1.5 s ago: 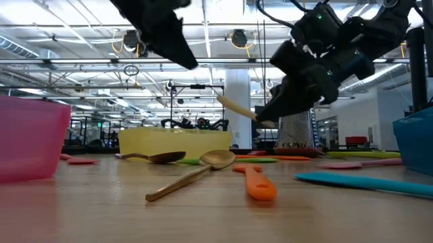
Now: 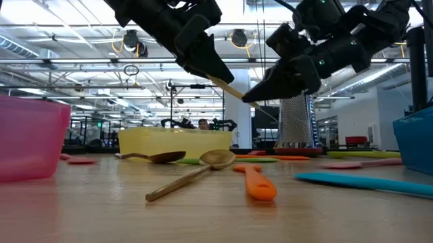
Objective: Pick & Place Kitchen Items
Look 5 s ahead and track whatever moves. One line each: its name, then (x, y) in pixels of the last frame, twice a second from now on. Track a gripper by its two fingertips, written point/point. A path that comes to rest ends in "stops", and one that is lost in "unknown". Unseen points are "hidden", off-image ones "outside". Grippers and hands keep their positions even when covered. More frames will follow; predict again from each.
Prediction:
wooden-handled knife: (242, 97) (243, 97) (244, 97) (244, 97) (243, 98) (237, 104) (196, 85) (154, 66) (100, 55) hidden hidden
robot's left gripper: (230, 81)/(233, 78) (225, 87)/(227, 86) (224, 88)/(225, 88) (225, 88)/(226, 87) (225, 87)/(226, 86) (218, 92)/(220, 91) (196, 80)/(199, 77) (127, 39)/(130, 31) (60, 19)/(61, 7) outside outside
robot's right gripper: (242, 97)/(241, 97) (237, 92)/(237, 92) (236, 91)/(236, 91) (236, 92)/(236, 92) (235, 89)/(234, 89) (235, 86)/(233, 87) (229, 70)/(228, 72) (233, 76)/(232, 78) stops

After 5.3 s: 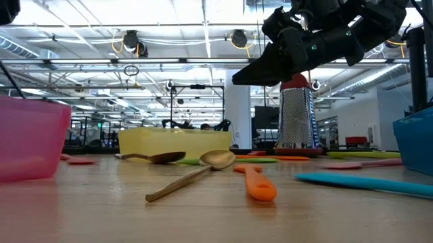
pink plastic bin: (32, 138) (41, 139) (49, 139) (56, 139) stops

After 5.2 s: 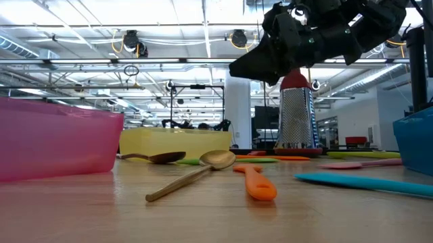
gold metal spoon: (198, 172) (198, 172) (198, 172) (198, 172) (198, 172) (198, 172) (198, 172) (198, 172) (198, 172) (194, 172) (178, 170)
robot's left gripper: outside outside (91, 88)/(95, 86) (131, 88)/(133, 89) (167, 85)/(169, 83) (170, 126)/(167, 130) (212, 103)/(217, 93) (221, 93)/(231, 72) (214, 125)/(232, 116) (207, 156)/(227, 152) (189, 171)/(201, 172)
robot's right gripper: (229, 65)/(229, 71) (229, 64)/(229, 69) (229, 65)/(229, 69) (232, 68)/(231, 73) (239, 73)/(236, 79) (243, 79)/(239, 84) (253, 91)/(246, 95) stops

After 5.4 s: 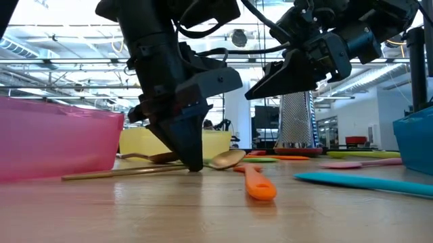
gold metal spoon: (165, 168) (180, 124) (192, 92) (185, 109) hidden hidden hidden hidden hidden hidden hidden
robot's left gripper: (197, 169)/(199, 169) (204, 125)/(205, 125) (207, 86)/(207, 86) (195, 109)/(195, 109) (186, 139)/(186, 139) (185, 153)/(185, 153) (184, 153)/(187, 154) (186, 111)/(189, 111) (197, 84)/(198, 84) (190, 82)/(190, 81) (178, 108)/(178, 107)
robot's right gripper: (252, 90)/(245, 93) (259, 100)/(251, 102) (266, 110)/(258, 111) (260, 100)/(252, 102) stops

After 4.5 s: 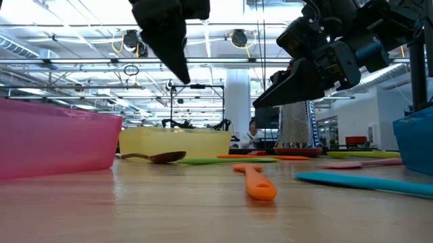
robot's left gripper: (190, 82)/(190, 81) (178, 108)/(178, 107) (184, 105)/(184, 104) (184, 107)/(184, 106) (184, 114)/(183, 113) (177, 127)/(175, 126) (170, 131)/(169, 133) (155, 133)/(153, 137) (166, 129)/(160, 133) (164, 134)/(157, 138) (161, 138)/(152, 143)

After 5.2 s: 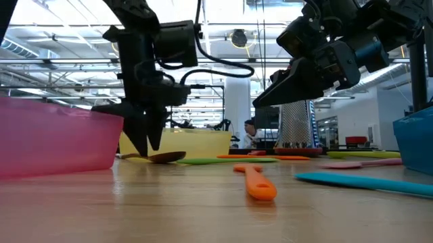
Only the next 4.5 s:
pink plastic bin: (58, 138) (66, 138) (66, 138) (67, 138) (69, 138) stops
dark brown spoon: (156, 157) (160, 157) (159, 157) (168, 158) (175, 149) (181, 135) (186, 121) (192, 123) hidden hidden
robot's left gripper: (158, 150)/(147, 155) (156, 156)/(145, 161) (152, 160)/(142, 164) (157, 161)/(155, 162) (180, 142)/(178, 144) (201, 97)/(201, 99) (192, 108)/(193, 109) (188, 129)/(189, 129) (175, 141)/(177, 142) (175, 141)/(177, 143)
robot's right gripper: (259, 99)/(253, 101) (259, 98)/(252, 101) (259, 98)/(252, 101) (259, 98)/(252, 101) (259, 98)/(252, 101) (259, 98)/(252, 101) (259, 98)/(252, 101) (252, 106)/(252, 106) (266, 123)/(272, 122) (268, 128)/(274, 128)

